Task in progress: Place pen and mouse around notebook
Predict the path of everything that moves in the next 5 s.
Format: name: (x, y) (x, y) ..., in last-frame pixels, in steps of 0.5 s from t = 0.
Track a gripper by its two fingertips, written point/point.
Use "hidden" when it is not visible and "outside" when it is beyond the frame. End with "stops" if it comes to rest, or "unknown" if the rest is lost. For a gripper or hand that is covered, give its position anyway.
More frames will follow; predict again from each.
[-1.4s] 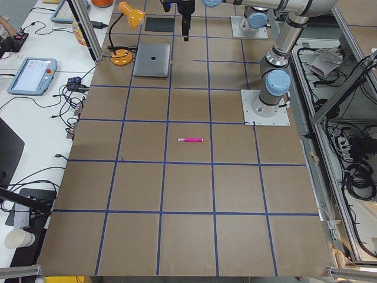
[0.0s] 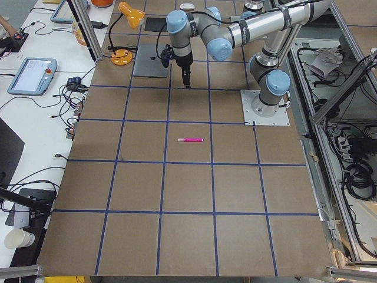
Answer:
pink pen: (190, 140) (190, 140) (190, 140) (190, 140) (190, 140) (190, 139) (189, 131) (185, 116) (182, 101) (181, 72) (184, 63)
white computer mouse: (187, 6) (187, 6) (187, 6) (187, 6) (187, 6) (187, 6) (186, 6) (184, 5) (181, 5) (167, 11) (161, 15)
right gripper: (188, 88)/(188, 84) (188, 110)/(188, 106) (188, 130)/(188, 125) (188, 135)/(188, 131) (188, 141)/(188, 136) (188, 142)/(188, 138) (187, 133)/(187, 130) (186, 119)/(184, 116) (184, 103)/(182, 100) (183, 73)/(180, 71) (186, 64)/(183, 63)
left gripper: outside outside outside outside (185, 9)/(185, 5) (185, 9)/(185, 5) (184, 9)/(184, 4) (182, 8)/(182, 4) (179, 8)/(179, 3) (164, 14)/(164, 9) (159, 18)/(159, 14)

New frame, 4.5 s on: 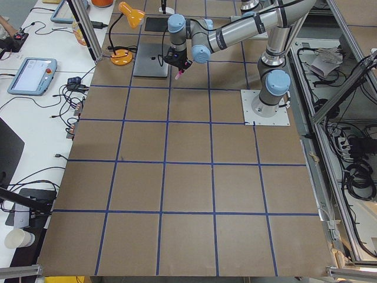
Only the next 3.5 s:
pink pen: (181, 72) (184, 63) (187, 58) (189, 59) stops
white computer mouse: (167, 11) (161, 15) (158, 19) (158, 22) stops
right gripper: (183, 73)/(180, 71) (186, 64)/(183, 63) (189, 58)/(186, 58) (191, 59)/(188, 59) (192, 58)/(188, 57) (192, 53)/(188, 51) (189, 48)/(186, 45) (182, 42)/(181, 39)
left gripper: (164, 14)/(164, 9) (159, 18)/(159, 14) (155, 22)/(155, 17) (155, 24)/(155, 20) (154, 25)/(155, 21) outside outside outside

